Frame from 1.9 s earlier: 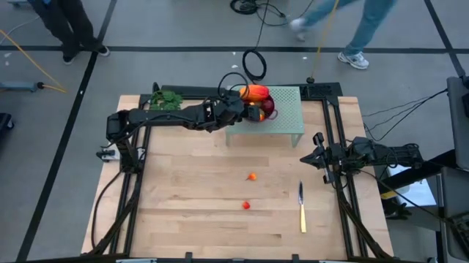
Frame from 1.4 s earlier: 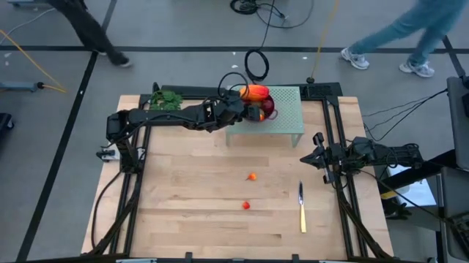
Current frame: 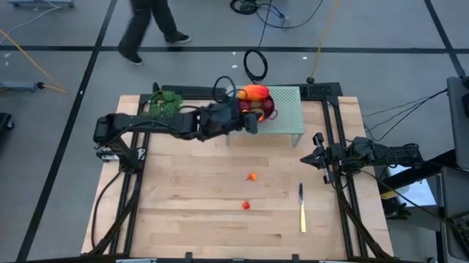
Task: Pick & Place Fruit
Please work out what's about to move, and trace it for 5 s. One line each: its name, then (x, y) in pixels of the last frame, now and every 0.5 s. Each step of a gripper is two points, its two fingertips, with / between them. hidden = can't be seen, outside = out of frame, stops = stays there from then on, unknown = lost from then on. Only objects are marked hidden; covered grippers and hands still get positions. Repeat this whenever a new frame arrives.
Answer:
robot's left gripper: (257, 111)/(261, 112) (263, 135)/(263, 135) (262, 162)/(262, 162) (257, 169)/(257, 169) (261, 182)/(261, 182) (262, 187)/(262, 188) (258, 182)/(259, 185) (252, 169)/(256, 179) stops

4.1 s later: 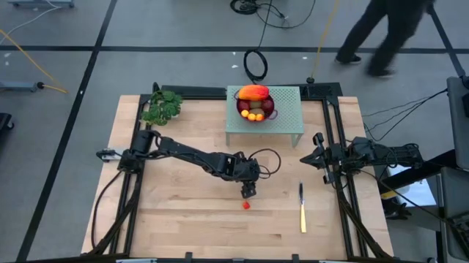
small orange-red fruit: hidden hidden hidden hidden hidden hidden hidden (259, 134) (258, 107) (256, 104) (256, 102)
robot's left gripper: (251, 169)/(255, 183) (251, 170)/(255, 183) (251, 168)/(255, 181) (251, 168)/(254, 178) (251, 170)/(253, 175) (251, 170)/(254, 175) (258, 159)/(261, 164) (260, 130)/(264, 136) (259, 105)/(263, 109) (256, 101)/(261, 105) (256, 100)/(260, 104)

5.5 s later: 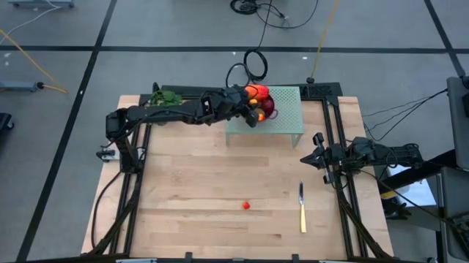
robot's left gripper: (253, 99)/(257, 103) (255, 101)/(259, 104) (255, 103)/(260, 106) (255, 102)/(261, 108) (254, 98)/(262, 106) (255, 101)/(262, 110) (261, 141)/(266, 153) (262, 180)/(267, 191) (258, 208)/(266, 215) (245, 210)/(255, 213) (241, 203)/(252, 206)

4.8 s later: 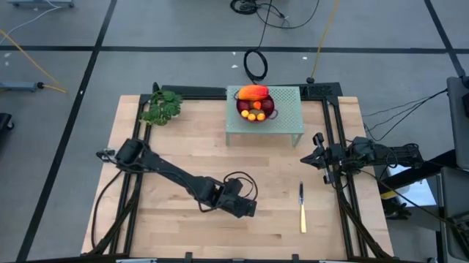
robot's left gripper: (241, 205)/(251, 208) (240, 202)/(251, 204) (240, 204)/(251, 206) (241, 201)/(252, 203) (241, 202)/(252, 204) (242, 206)/(253, 208) (241, 204)/(252, 205) (240, 214)/(251, 215) (225, 230)/(237, 230) (227, 225)/(238, 225) (229, 221)/(240, 222)

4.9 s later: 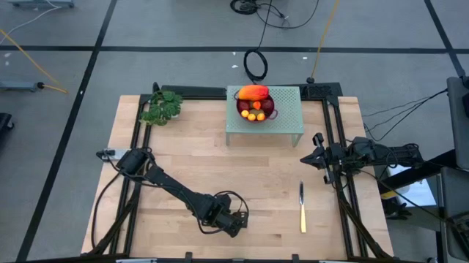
robot's left gripper: (228, 222)/(239, 223) (229, 222)/(241, 223) (230, 221)/(239, 222) (234, 220)/(238, 220) (264, 205)/(267, 206) (277, 156)/(280, 158) (255, 107)/(258, 109) (250, 104)/(254, 106) (256, 108)/(259, 111) (252, 107)/(255, 110) (251, 106)/(254, 109)

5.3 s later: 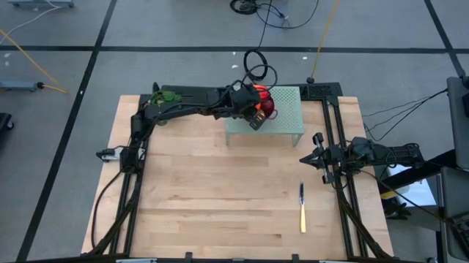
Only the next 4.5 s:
robot's left gripper: (251, 106)/(255, 109) (250, 102)/(258, 108) (254, 103)/(260, 108) (262, 115)/(262, 116) (264, 120)/(264, 120) (263, 134)/(263, 134) (250, 140)/(250, 140) (225, 141)/(225, 141) (206, 143)/(206, 143) (194, 145)/(194, 145)
robot's right gripper: (304, 159)/(304, 159) (304, 159)/(304, 159) (304, 159)/(304, 159) (304, 159)/(304, 159) (304, 159)/(304, 159) (304, 159)/(304, 159) (304, 159)/(304, 159) (298, 158)/(298, 158) (295, 158)/(295, 158) (293, 168)/(293, 168)

